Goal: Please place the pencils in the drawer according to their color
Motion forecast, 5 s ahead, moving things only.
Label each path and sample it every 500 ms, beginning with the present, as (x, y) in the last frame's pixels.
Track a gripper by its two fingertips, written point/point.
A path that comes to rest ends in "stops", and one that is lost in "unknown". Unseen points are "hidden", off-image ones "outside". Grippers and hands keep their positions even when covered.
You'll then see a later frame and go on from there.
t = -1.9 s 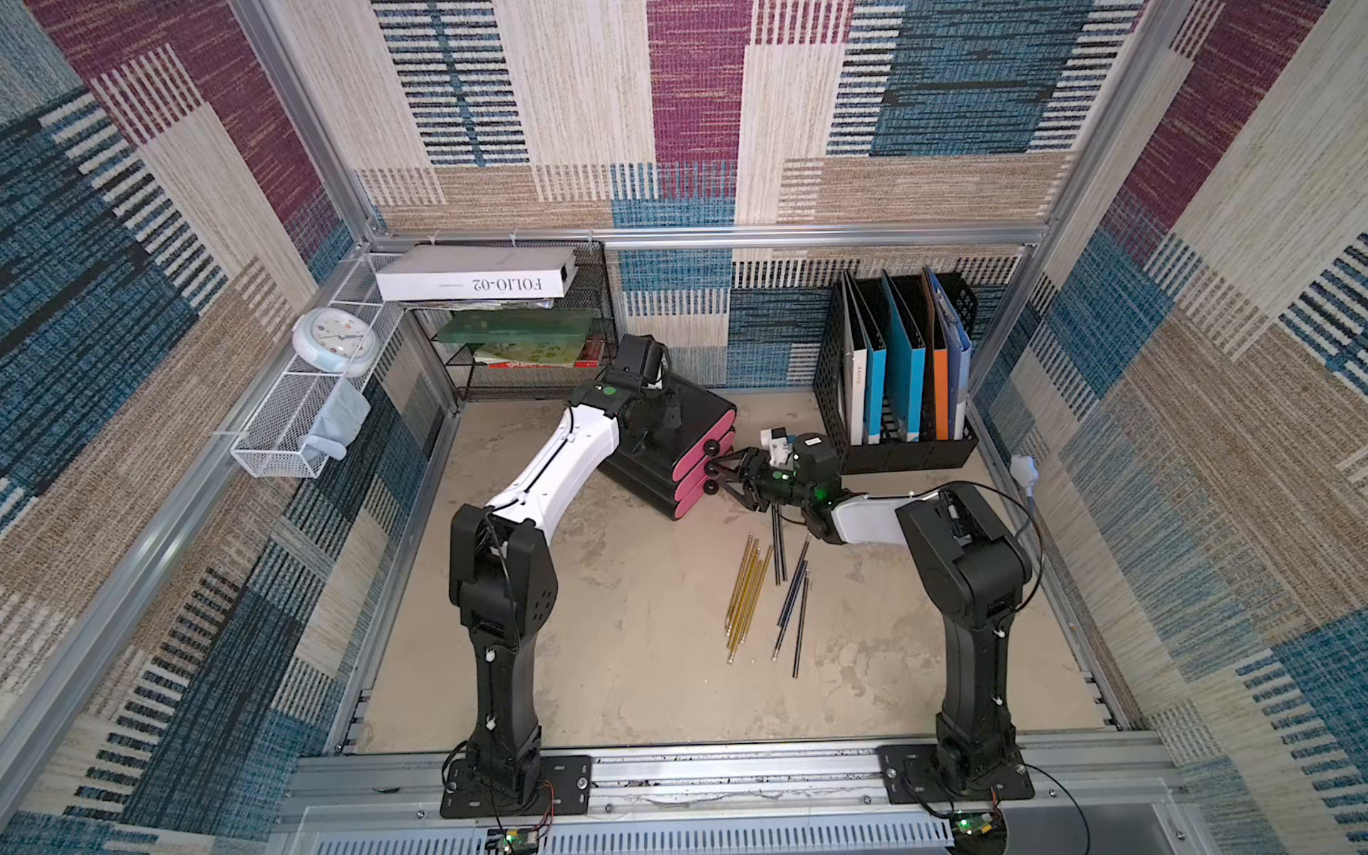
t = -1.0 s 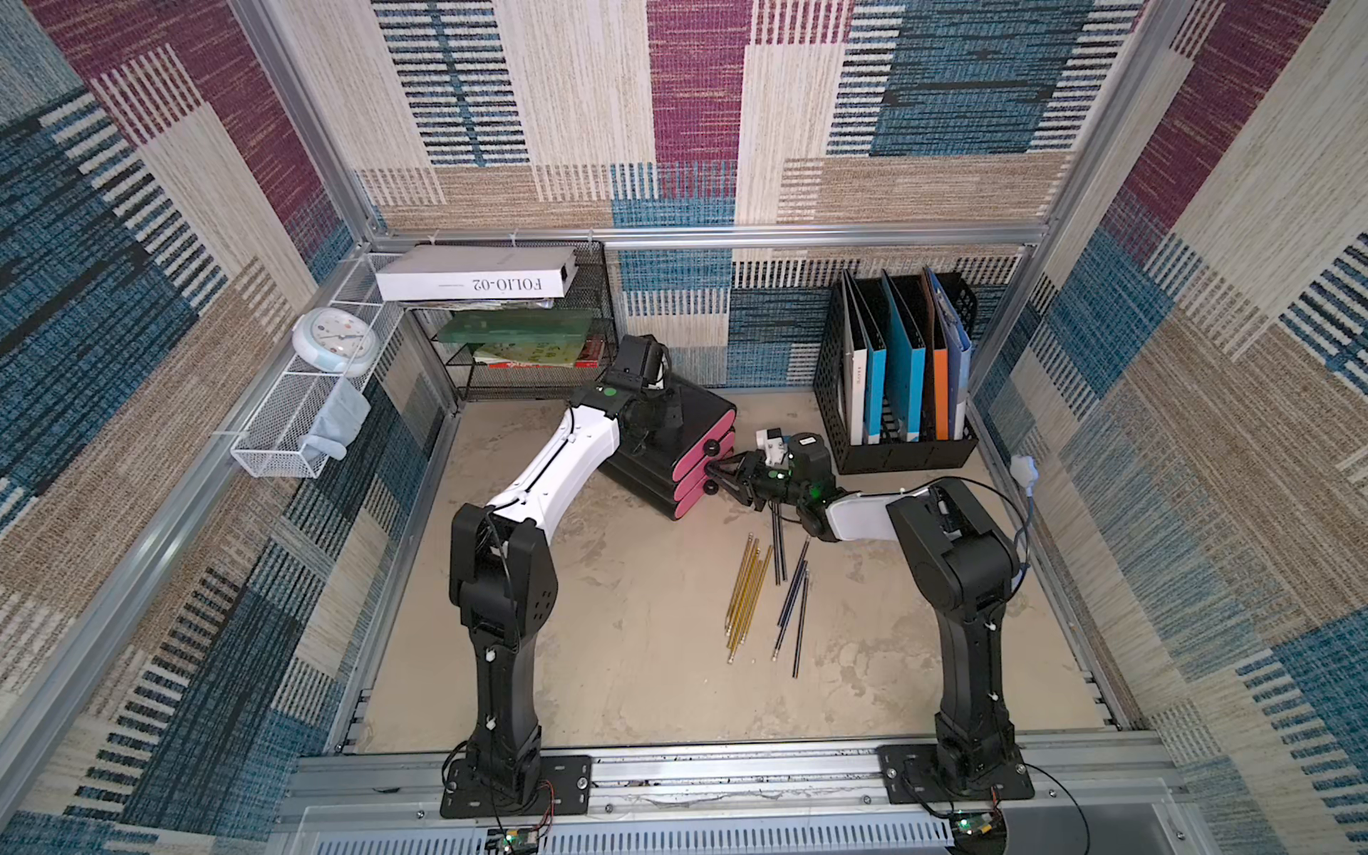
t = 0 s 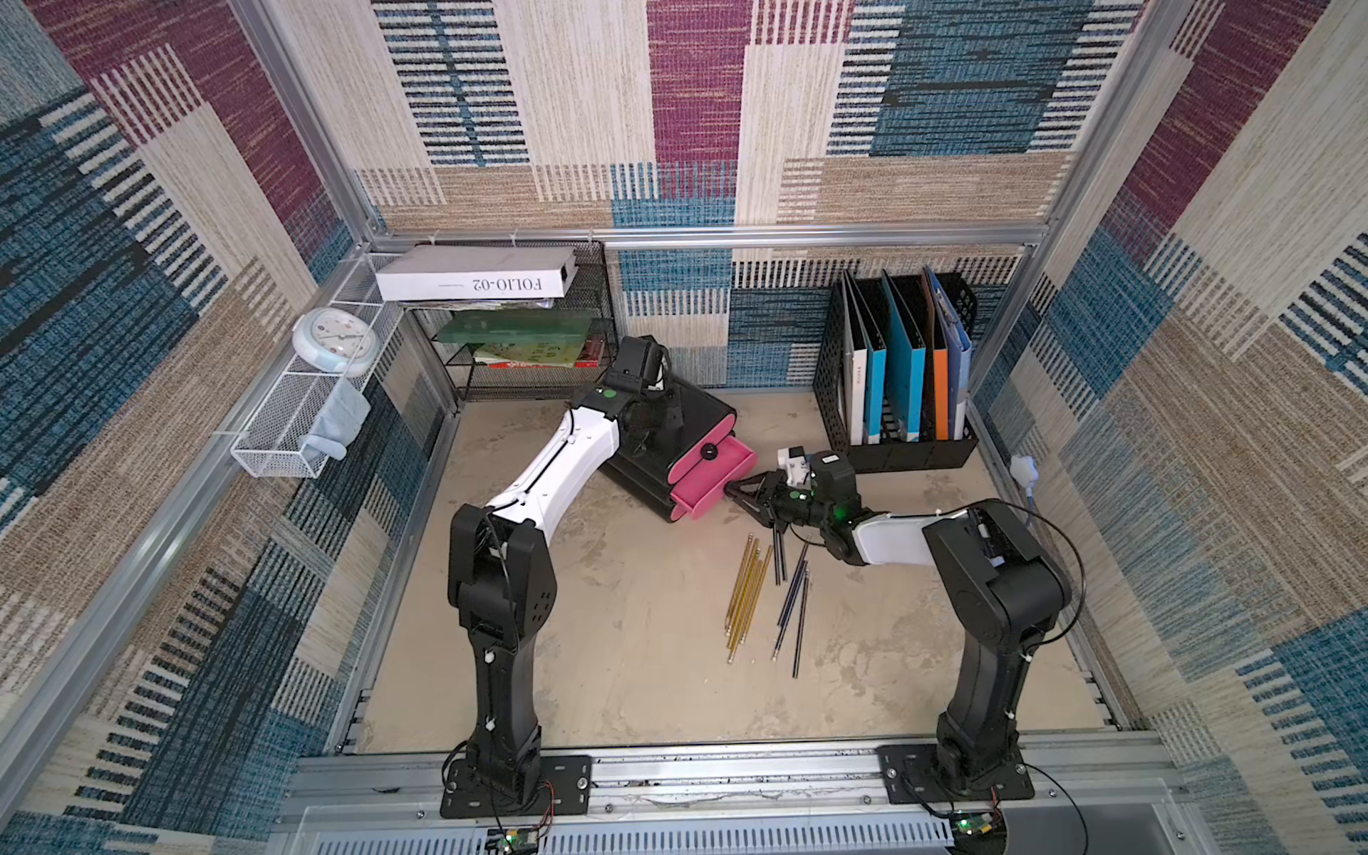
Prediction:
robot's left gripper: (663, 417)/(682, 415) (666, 417)/(684, 415) (670, 417)/(688, 415) (665, 425)/(688, 421) (687, 487)/(714, 488) (699, 600)/(725, 602) (712, 597)/(735, 601) (717, 594)/(737, 598) (716, 594)/(734, 598) (716, 596)/(734, 600) (721, 598)/(722, 598)
robot's right gripper: (730, 485)/(734, 495) (741, 496)/(745, 507) (744, 495)/(755, 517) (754, 489)/(773, 518) (778, 507)/(805, 531) (801, 527)/(831, 549) (798, 532)/(831, 554) (794, 531)/(828, 554) (793, 527)/(827, 549) stops

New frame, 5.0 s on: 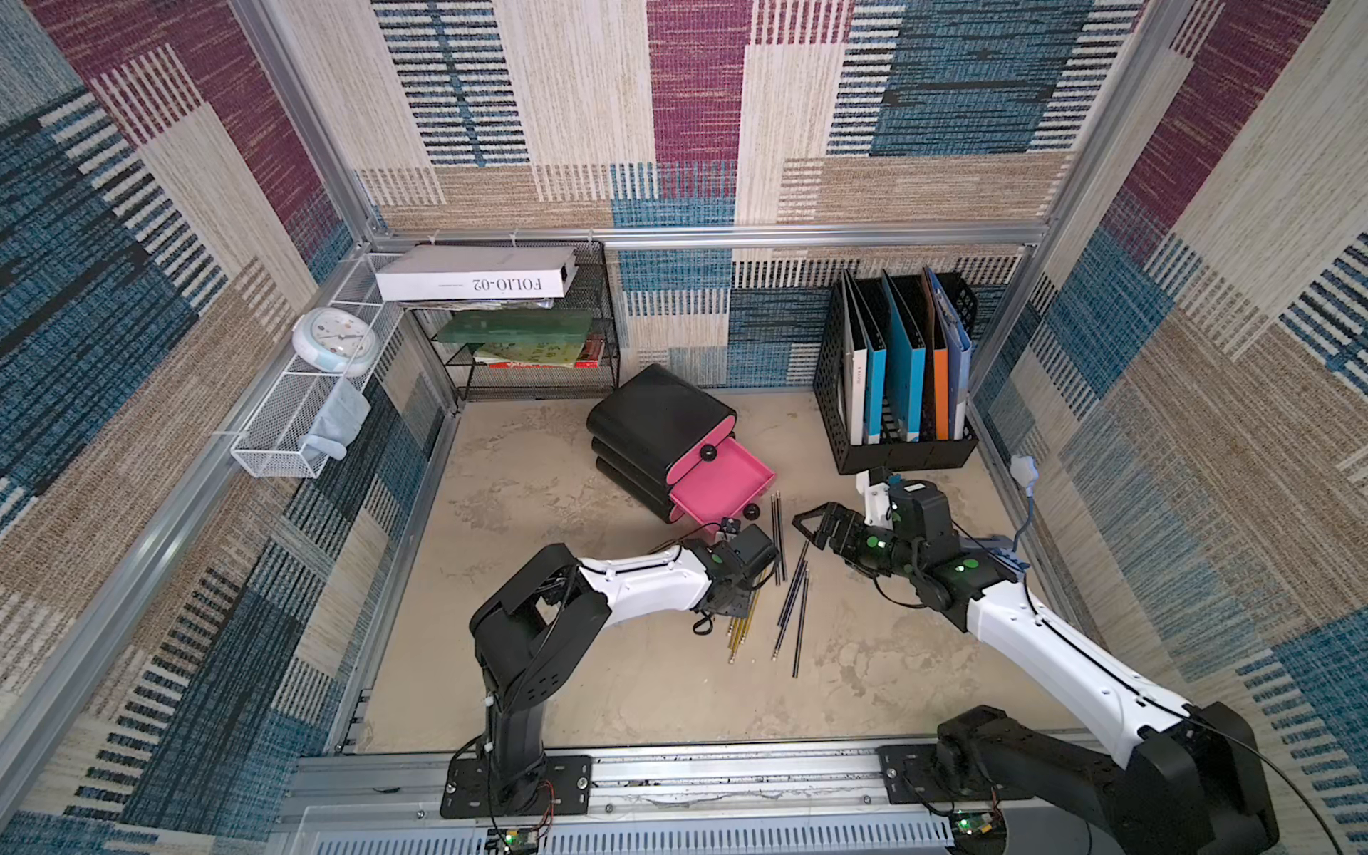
yellow pencil: (737, 584) (735, 588) (726, 617) (720, 628) (720, 628) (720, 628) (717, 626) (713, 620) (710, 607) (710, 583) (718, 523)
robot's left gripper: (721, 598)/(722, 598) (726, 605)/(728, 606) (717, 620)/(719, 620) (708, 628)/(709, 628) (705, 616)/(726, 620) (713, 601)/(733, 605) (718, 601)/(719, 602) (714, 605)/(717, 606) (704, 607)/(706, 607) (715, 551)/(718, 551) (722, 498)/(725, 498)
robot's right gripper: (795, 519)/(829, 541) (794, 515)/(828, 537) (790, 504)/(822, 527) (787, 501)/(819, 524) (784, 506)/(815, 530) (784, 508)/(816, 531) (785, 505)/(816, 528) (788, 500)/(819, 523) stops

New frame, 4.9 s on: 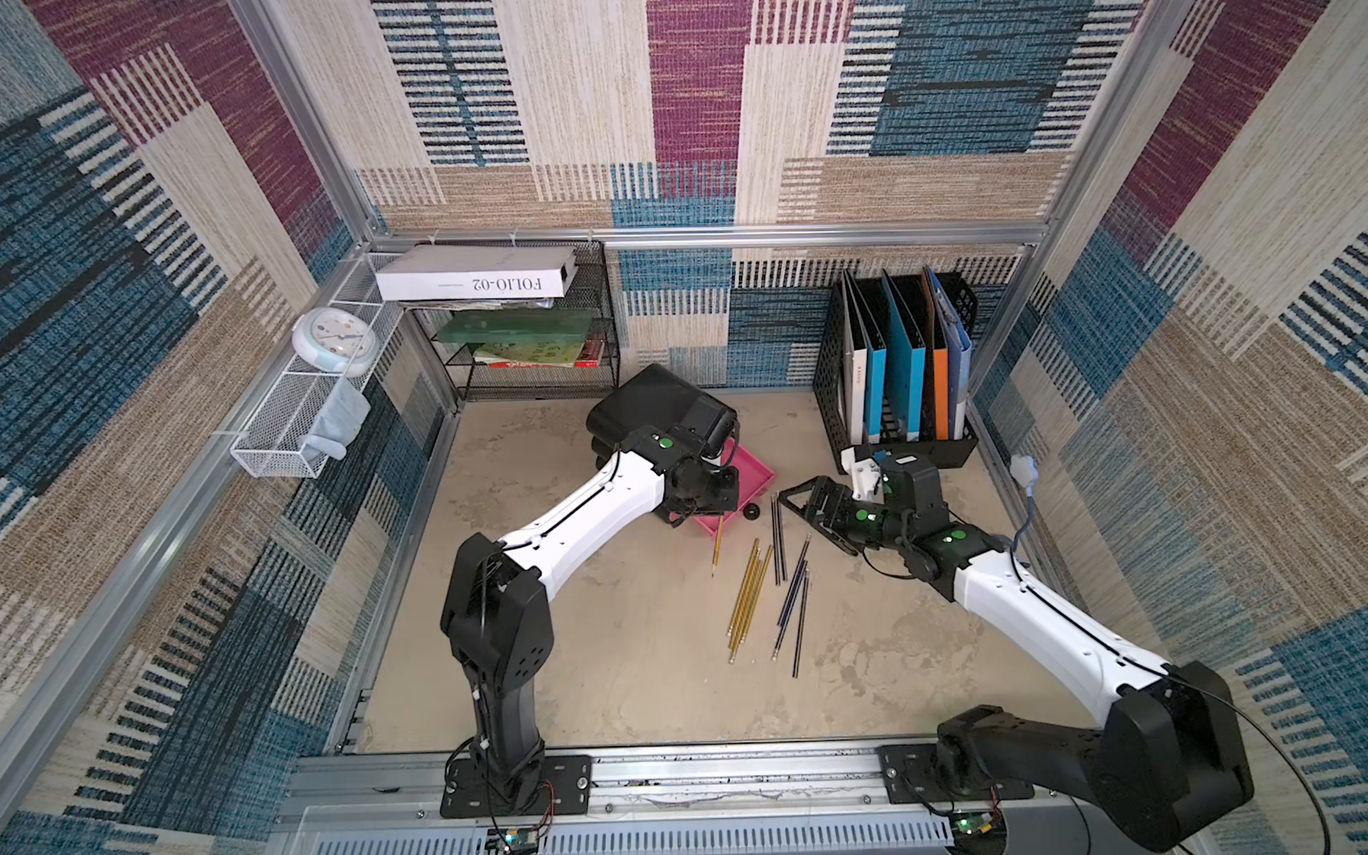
yellow pencil: (718, 528) (716, 502) (716, 493) (722, 489) (725, 487) (724, 487) stops
robot's left gripper: (723, 505)/(726, 505) (723, 486)/(726, 486) (720, 474)/(722, 474) (721, 468)/(728, 467) (717, 462)/(743, 460) (713, 485)/(738, 486) (715, 489)/(734, 492) (726, 493)/(727, 493) (726, 482)/(728, 482) (714, 482)/(737, 482) (731, 468)/(758, 470)

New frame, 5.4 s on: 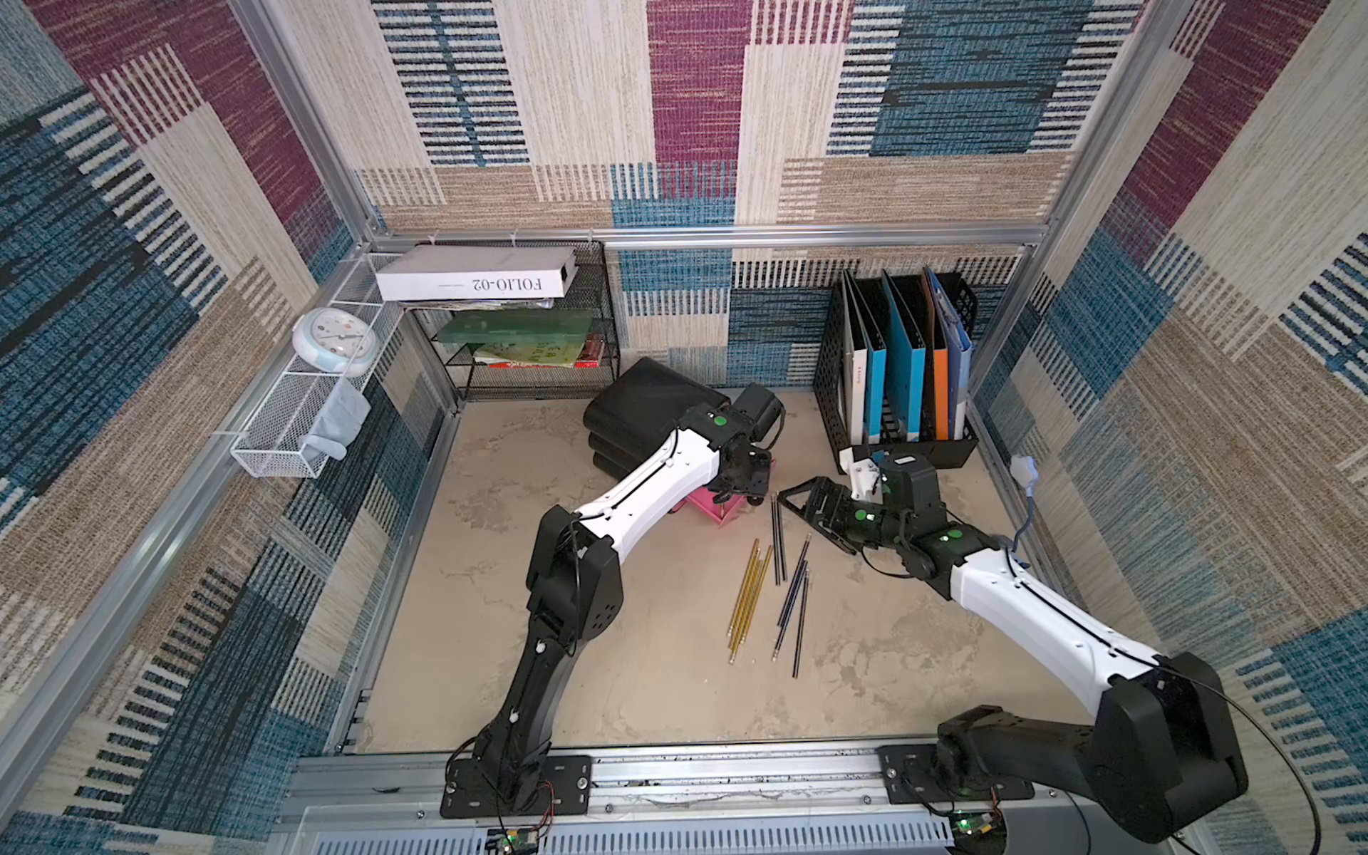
robot's left gripper: (733, 484)/(759, 486) (727, 491)/(751, 492) (728, 475)/(754, 476) (726, 478)/(752, 480) (726, 482)/(751, 483) (741, 462)/(769, 464) (710, 571)/(738, 579) (714, 600)/(740, 608) (716, 601)/(739, 608) (715, 604)/(735, 610) (727, 604)/(730, 604)
robot's right gripper: (780, 495)/(810, 519) (779, 496)/(810, 520) (780, 496)/(810, 520) (779, 497)/(810, 520) (780, 494)/(810, 518) (782, 493)/(812, 516) (790, 521)/(820, 544) stops

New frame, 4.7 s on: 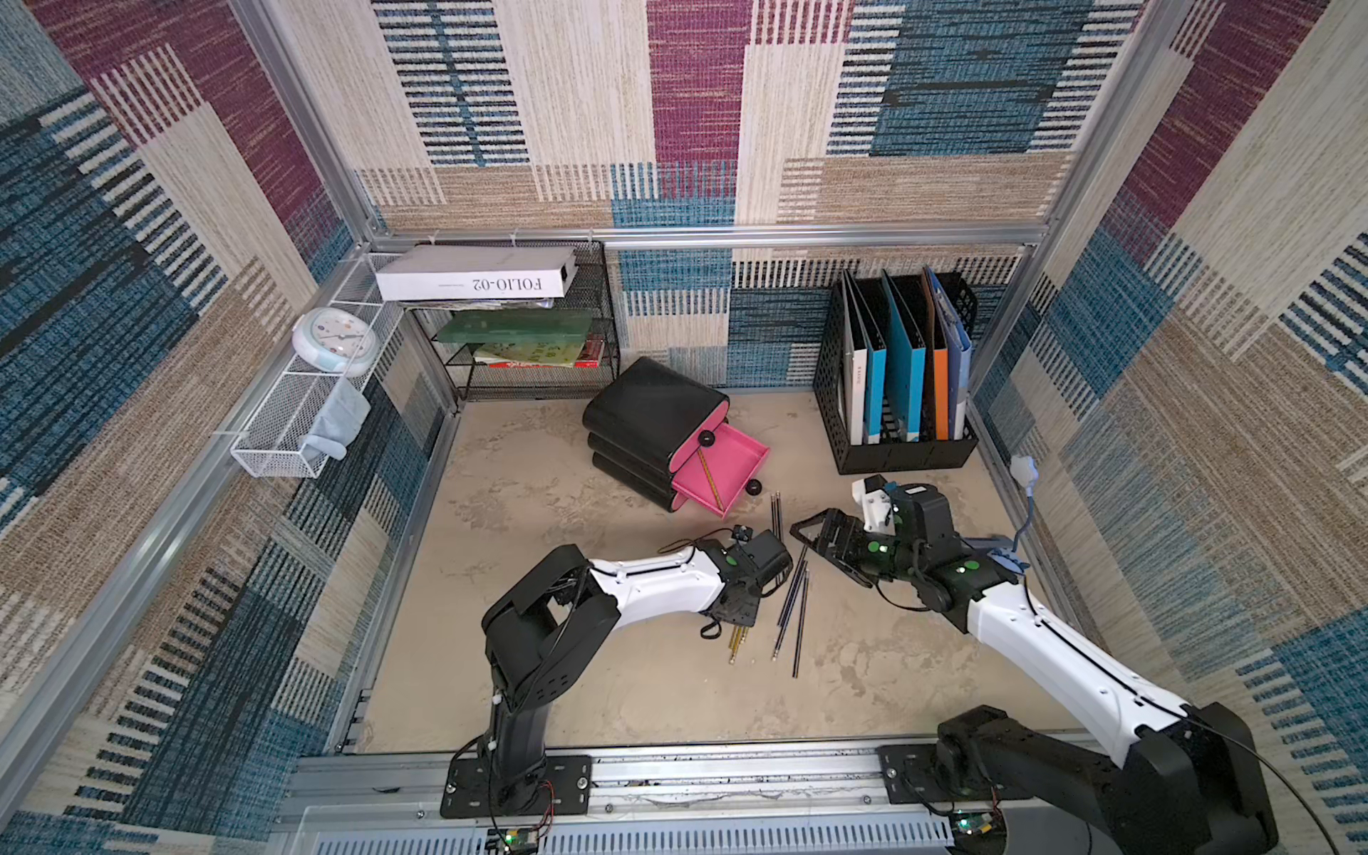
yellow pencil: (744, 588) (744, 588) (729, 596) (738, 557) (733, 498) (727, 486) (722, 483) stops
robot's left gripper: (718, 604)/(733, 608) (725, 606)/(727, 606) (718, 614)/(720, 614) (732, 590)/(734, 591) (733, 512)/(735, 512) (735, 508)/(737, 507) (726, 500)/(727, 499) (718, 478)/(719, 478) (712, 477)/(726, 474) (713, 490)/(728, 489) (720, 488)/(721, 488)
robot's right gripper: (792, 528)/(824, 552) (795, 522)/(826, 545) (796, 512)/(827, 537) (803, 504)/(833, 536) (795, 474)/(824, 509) (780, 462)/(808, 494) (776, 470)/(804, 500) stops

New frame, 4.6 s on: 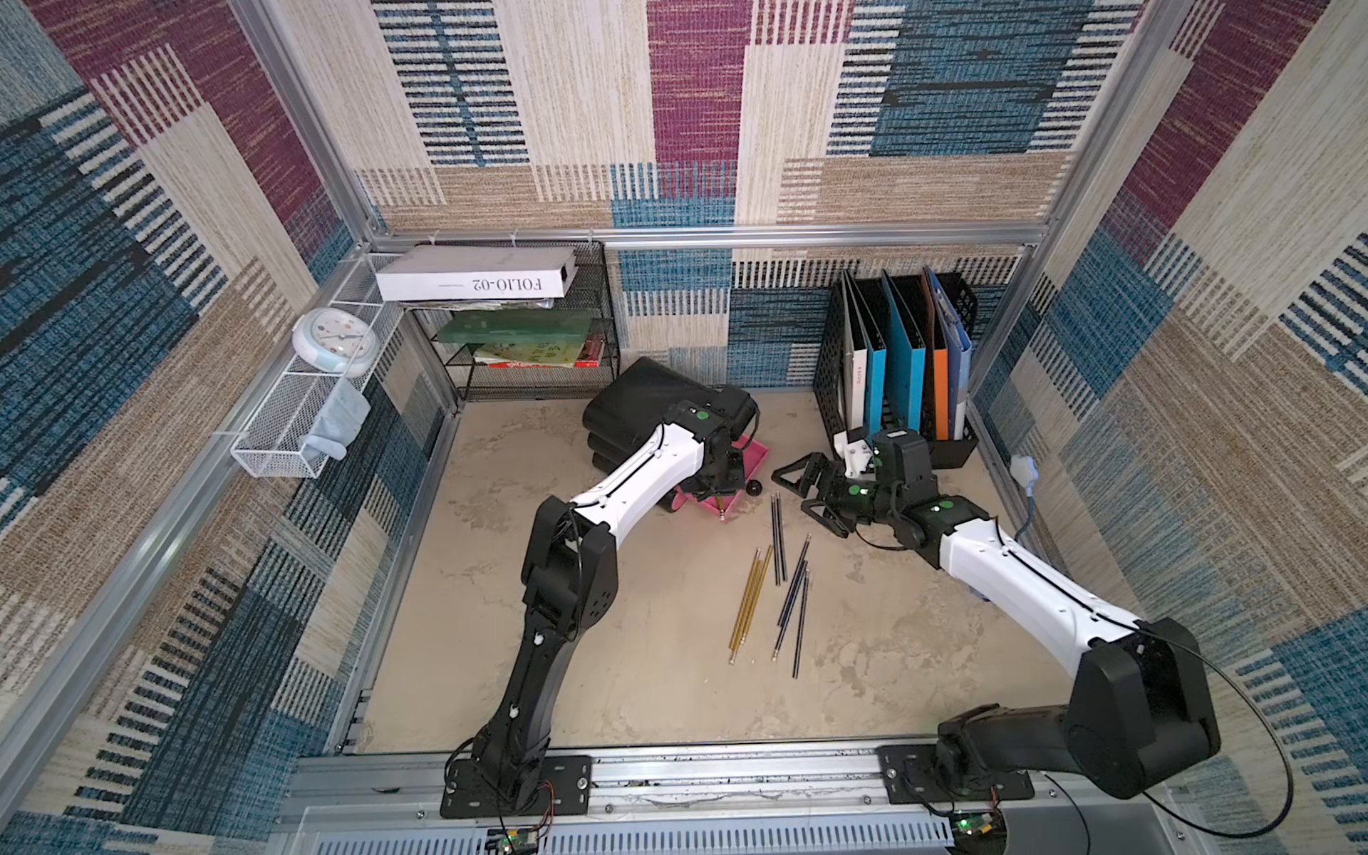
yellow pencil: (708, 477) (710, 474) (712, 472) (714, 470) (714, 470) (714, 470) (720, 475) (731, 476) stops
robot's left gripper: (713, 492)/(726, 490) (721, 486)/(723, 486) (723, 476)/(725, 476) (723, 467)/(756, 463) (682, 433)/(718, 423) (641, 422)/(675, 415) (637, 416)/(671, 410) (638, 414)/(670, 409) (655, 421)/(689, 416) (696, 509)/(733, 513) (711, 592)/(746, 601)
robot's right gripper: (774, 474)/(801, 504) (774, 475)/(801, 505) (773, 476)/(800, 506) (766, 475)/(794, 504) (759, 456)/(788, 486) (748, 452)/(781, 482) (755, 482)/(796, 506) (755, 497)/(798, 521) (748, 464)/(788, 490) (772, 498)/(810, 524) (794, 536)/(830, 563)

